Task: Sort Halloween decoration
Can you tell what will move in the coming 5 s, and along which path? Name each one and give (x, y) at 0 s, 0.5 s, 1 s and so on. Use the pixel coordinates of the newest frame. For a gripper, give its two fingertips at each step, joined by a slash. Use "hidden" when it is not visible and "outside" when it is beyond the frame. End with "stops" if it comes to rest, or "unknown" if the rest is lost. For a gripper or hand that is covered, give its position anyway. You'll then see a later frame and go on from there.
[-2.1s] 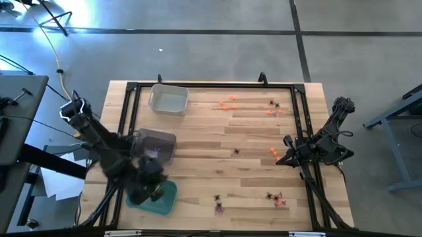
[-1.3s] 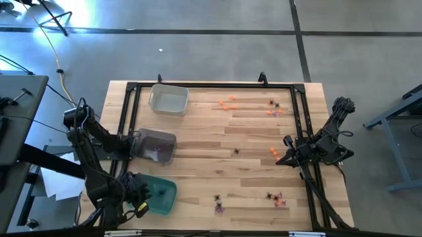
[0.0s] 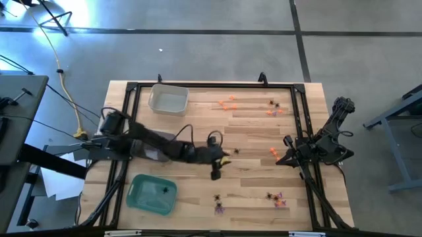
black toy spider: (236, 151) (236, 151) (236, 151) (236, 151) (236, 151) (236, 149) (233, 150) (198, 166) (168, 183) (158, 196) (162, 198)
robot's left gripper: (231, 156)/(232, 162) (235, 148)/(235, 154) (238, 149)/(238, 154) (236, 148)/(236, 153) (235, 148)/(235, 153) (235, 150)/(235, 151) (233, 151)/(233, 151) (203, 163)/(203, 163) (165, 186)/(165, 186) (156, 195)/(158, 198) (165, 194)/(168, 201)

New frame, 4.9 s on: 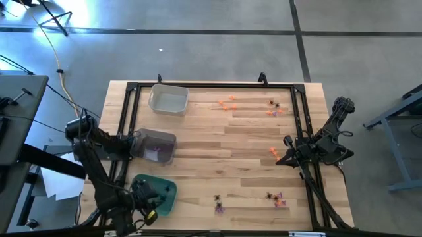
robot's left gripper: (161, 195)/(163, 202) (194, 195)/(195, 203) (212, 193)/(212, 200) (217, 195)/(217, 202) (218, 195)/(217, 201) (217, 197)/(217, 197) (217, 197)/(217, 197) (204, 199)/(204, 199) (166, 191)/(166, 191) (161, 189)/(163, 193) (180, 192)/(182, 198)

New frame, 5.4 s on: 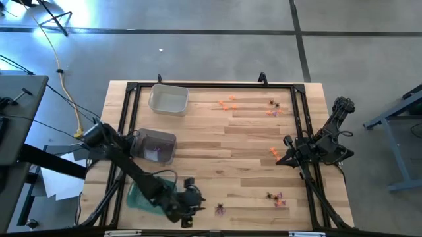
robot's left gripper: (206, 202)/(206, 209) (220, 203)/(219, 209) (220, 202)/(220, 207) (221, 203)/(221, 209) (221, 203)/(221, 207) (218, 204)/(218, 205) (216, 204)/(216, 204) (221, 201)/(220, 207) (222, 200)/(221, 206) (220, 195)/(219, 200) (219, 196)/(219, 196)

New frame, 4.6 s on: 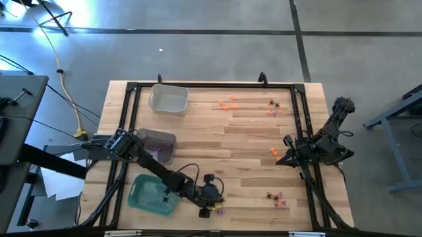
robot's left gripper: (219, 195)/(219, 199) (219, 196)/(219, 196) (220, 198)/(220, 198) (220, 199)/(220, 200) (222, 198)/(221, 207) (224, 197)/(223, 205) (219, 197)/(219, 203) (219, 197)/(219, 198) (219, 198)/(219, 199) (195, 198)/(195, 199) (162, 192)/(162, 194)

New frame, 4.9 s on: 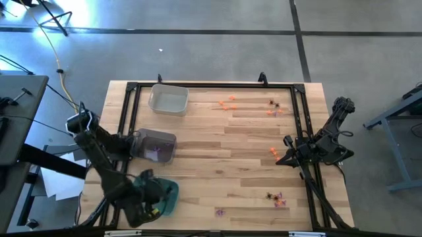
robot's left gripper: (165, 192)/(165, 194) (162, 192)/(164, 198) (190, 195)/(190, 204) (218, 199)/(217, 207) (218, 205)/(216, 214) (215, 211)/(212, 220) (218, 209)/(215, 218) (223, 213)/(220, 222) (222, 211)/(220, 217) (222, 210)/(221, 211) (222, 209)/(222, 209)

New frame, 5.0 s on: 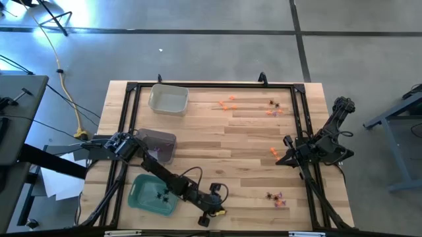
robot's left gripper: (222, 209)/(222, 209) (222, 204)/(222, 204) (222, 204)/(222, 204) (222, 204)/(222, 205) (222, 204)/(222, 205) (224, 205)/(224, 205) (203, 187)/(203, 187) (168, 158)/(168, 158) (159, 150)/(160, 151) (166, 153)/(167, 157) (197, 182)/(197, 187)

